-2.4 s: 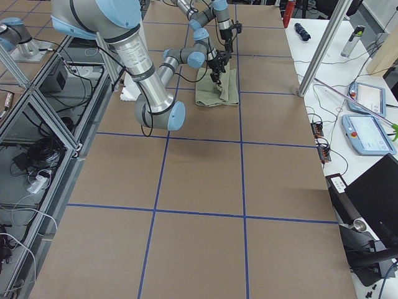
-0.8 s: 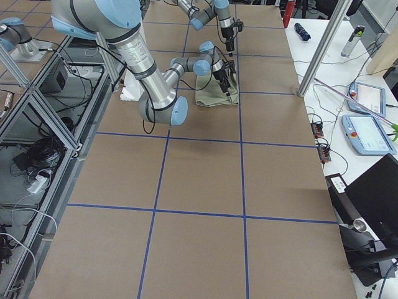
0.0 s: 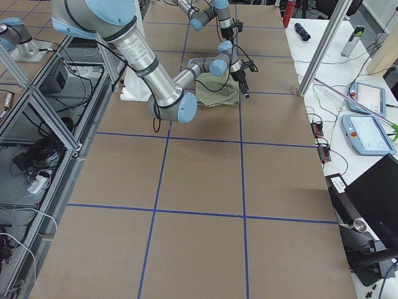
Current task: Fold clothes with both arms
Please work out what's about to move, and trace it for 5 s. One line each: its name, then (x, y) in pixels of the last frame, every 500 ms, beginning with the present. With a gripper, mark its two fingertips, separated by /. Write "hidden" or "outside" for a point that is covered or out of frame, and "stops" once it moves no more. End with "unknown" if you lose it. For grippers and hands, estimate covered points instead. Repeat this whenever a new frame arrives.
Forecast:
robot's left gripper: (232, 53)/(230, 59) (225, 63)/(222, 69) (225, 68)/(222, 75) (241, 63)/(240, 71) (248, 58)/(247, 66) (247, 55)/(245, 62) stops
robot's right gripper: (248, 88)/(249, 97) (247, 86)/(249, 95) (247, 86)/(249, 95) (247, 88)/(248, 97) (243, 85)/(243, 95) (235, 88)/(234, 96) (238, 93)/(237, 99) (238, 95)/(238, 95) (240, 95)/(240, 95) (242, 103)/(242, 103) (241, 102)/(241, 105)

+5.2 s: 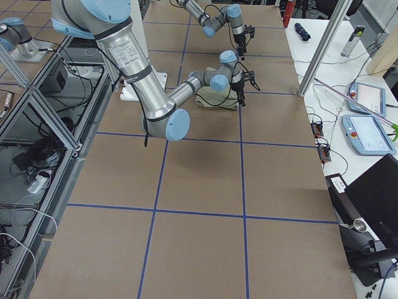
robot's left gripper: (245, 54)/(243, 61) (244, 37)/(241, 45) (242, 7)/(236, 14) outside outside stops
robot's right gripper: (243, 100)/(244, 105) (253, 101)/(257, 112) (256, 136)/(264, 151) (231, 172)/(237, 191) (218, 183)/(221, 204) (218, 185)/(220, 206) stops

